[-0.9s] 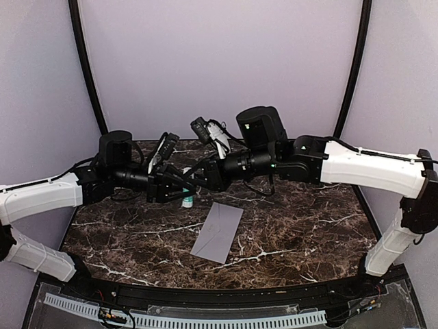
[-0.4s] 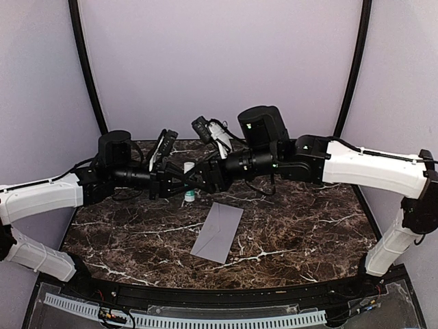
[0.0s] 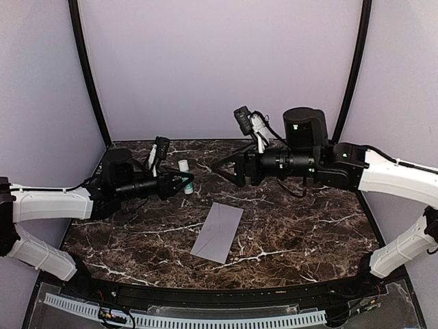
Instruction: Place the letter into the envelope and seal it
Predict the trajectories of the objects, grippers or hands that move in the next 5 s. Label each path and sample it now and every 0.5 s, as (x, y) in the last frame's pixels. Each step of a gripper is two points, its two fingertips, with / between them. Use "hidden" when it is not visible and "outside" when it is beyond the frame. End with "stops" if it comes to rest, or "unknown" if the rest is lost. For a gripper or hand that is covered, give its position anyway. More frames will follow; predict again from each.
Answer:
white and green glue stick: (185, 177) (175, 166) (163, 161) (164, 161) (173, 157) (190, 169) (190, 170) (191, 173) (192, 178) (193, 183) (192, 184)
robot's left gripper: (189, 175)/(192, 177) (175, 163)/(180, 163) (162, 158)/(167, 158) (164, 161)/(169, 161) (176, 152)/(180, 153) (193, 168)/(196, 168) (193, 168)/(196, 167) (190, 175)/(201, 172) (185, 175)/(193, 169) (189, 182)/(194, 179) (190, 183)/(193, 181)
robot's right gripper: (212, 167)/(226, 158) (238, 174)/(252, 165) (245, 170)/(260, 162) (239, 171)/(256, 163) (206, 182)/(220, 173) (191, 183)/(199, 176) (189, 184)/(193, 179) (192, 187)/(195, 183) (197, 190)/(199, 185) (198, 197)/(200, 193) (195, 201)/(201, 187)

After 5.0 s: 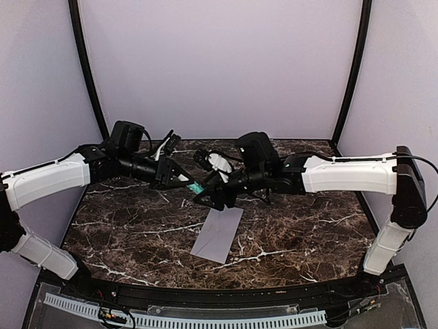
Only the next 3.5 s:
white and green glue stick: (192, 184) (163, 171) (152, 171) (143, 172) stops
robot's left gripper: (189, 182)/(192, 180) (158, 168)/(164, 167) (149, 168)/(155, 169) (141, 171)/(146, 171) (138, 172)/(152, 174) (129, 157)/(150, 157) (75, 180)/(93, 167) (76, 186)/(96, 178)
robot's right gripper: (195, 201)/(202, 186) (222, 184)/(235, 170) (244, 175)/(261, 165) (244, 177)/(262, 167) (244, 177)/(262, 168) (246, 169)/(268, 159) (305, 161)/(325, 165) (336, 172)/(358, 177)

